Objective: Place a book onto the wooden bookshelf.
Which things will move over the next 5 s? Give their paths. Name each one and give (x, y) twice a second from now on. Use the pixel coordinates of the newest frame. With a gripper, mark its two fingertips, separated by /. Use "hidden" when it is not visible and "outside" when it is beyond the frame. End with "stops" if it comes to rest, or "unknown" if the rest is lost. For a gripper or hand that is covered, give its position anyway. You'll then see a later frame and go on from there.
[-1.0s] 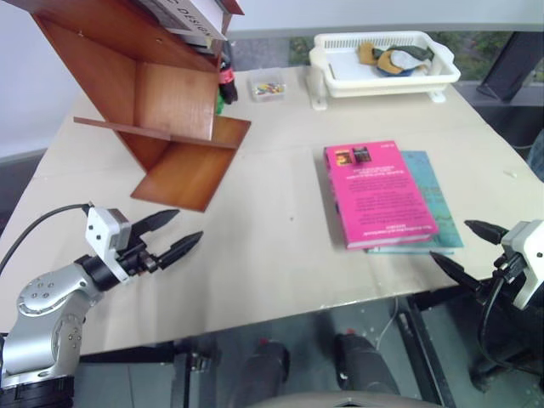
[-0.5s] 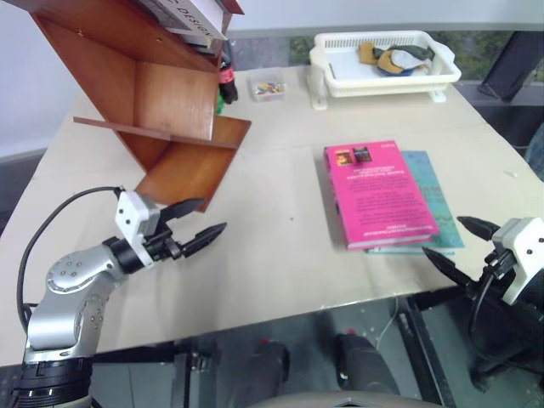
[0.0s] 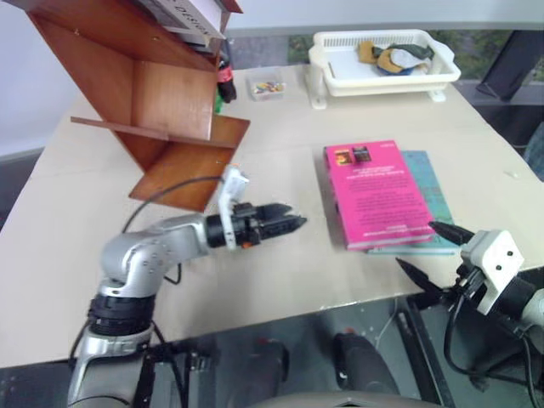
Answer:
pink hardcover book: (379, 195) (383, 195) (385, 195) (386, 195) (382, 187) (351, 155) (313, 133) (268, 117) (221, 107) (198, 109) (174, 110)
left gripper: (292, 208)/(307, 220) (355, 219)/(348, 222) (363, 212)/(355, 218) (367, 207)/(358, 216) (360, 198)/(355, 206) (329, 178)/(325, 185) (281, 147)/(277, 161) (219, 108)/(216, 131) (163, 85)/(162, 113) (142, 88)/(142, 113) (120, 90)/(122, 114)
right gripper: (428, 223)/(395, 258) (464, 234)/(423, 263) (453, 235)/(411, 268) (438, 235)/(398, 271) (433, 233)/(394, 270) (423, 227)/(385, 264) (409, 217)/(376, 257) (393, 209)/(366, 251) (378, 195)/(355, 239) (362, 166)/(335, 216) (345, 138)/(315, 193)

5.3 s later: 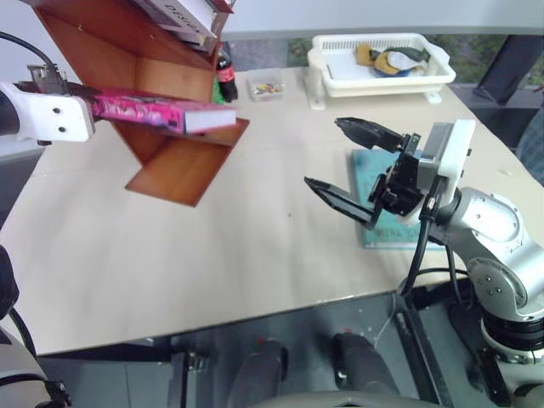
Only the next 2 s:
pink hardcover book: (160, 110) (128, 116) stops
left gripper: (107, 92)/(110, 114) (82, 92)/(105, 147) (50, 107)/(89, 160) (73, 122)/(110, 169) (191, 195)/(204, 211)
right gripper: (335, 121)/(303, 178) (336, 130)/(307, 184) (336, 142)/(312, 194) (338, 147)/(316, 198) (365, 178)/(341, 216)

